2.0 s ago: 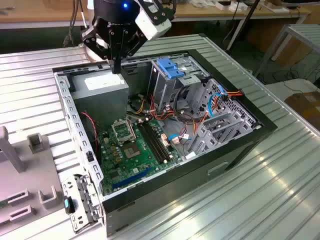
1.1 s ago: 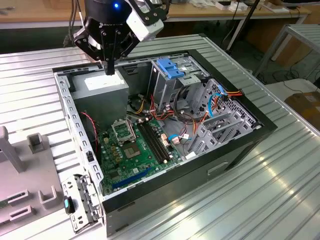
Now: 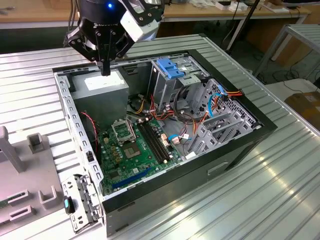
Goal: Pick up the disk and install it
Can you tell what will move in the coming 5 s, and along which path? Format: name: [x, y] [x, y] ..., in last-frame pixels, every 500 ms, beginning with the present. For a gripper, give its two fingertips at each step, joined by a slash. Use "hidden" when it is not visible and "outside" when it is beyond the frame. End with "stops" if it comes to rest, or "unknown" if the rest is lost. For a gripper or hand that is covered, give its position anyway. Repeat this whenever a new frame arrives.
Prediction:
gripper: [107, 74]/[107, 74] [105, 74]/[105, 74] [104, 74]/[103, 74] [102, 75]/[101, 75] [100, 75]/[100, 75] [97, 76]/[96, 76] [93, 76]/[93, 76] [84, 78]/[84, 78] [74, 79]/[74, 79] [67, 79]/[66, 79] [57, 80]/[57, 80]

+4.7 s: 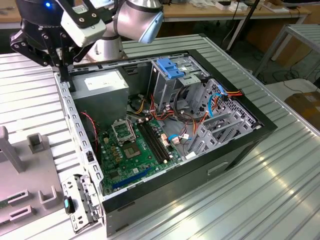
gripper: [65, 79]/[64, 79] [52, 80]/[52, 80] [44, 80]/[44, 80] [34, 79]/[33, 79] [23, 79]/[22, 79] [10, 81]/[9, 81] outside outside outside outside outside

